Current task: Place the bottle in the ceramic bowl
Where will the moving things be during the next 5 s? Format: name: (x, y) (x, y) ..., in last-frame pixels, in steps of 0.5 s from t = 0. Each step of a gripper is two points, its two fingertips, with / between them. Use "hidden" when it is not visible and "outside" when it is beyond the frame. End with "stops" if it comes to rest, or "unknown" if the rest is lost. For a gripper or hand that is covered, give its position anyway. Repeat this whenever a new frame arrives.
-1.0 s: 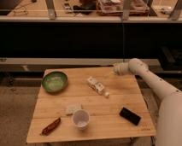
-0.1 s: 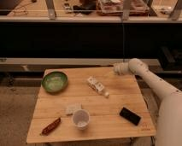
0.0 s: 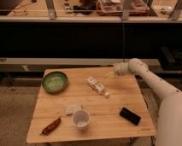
clear plastic bottle with white label: (98, 87) (98, 87) (98, 87) (98, 87) (98, 87) (97, 87) (95, 87) (88, 81) (73, 73) (62, 71) (59, 70)
robot's right gripper: (112, 66)/(104, 77) (112, 66)/(104, 77) (112, 66)/(104, 76) (112, 68)/(105, 81) (111, 76)/(104, 90) (104, 80)/(96, 94) (99, 85)/(93, 94) (90, 82)/(89, 83) (77, 76)/(76, 77) (64, 73)/(64, 74) (64, 68)/(63, 76)

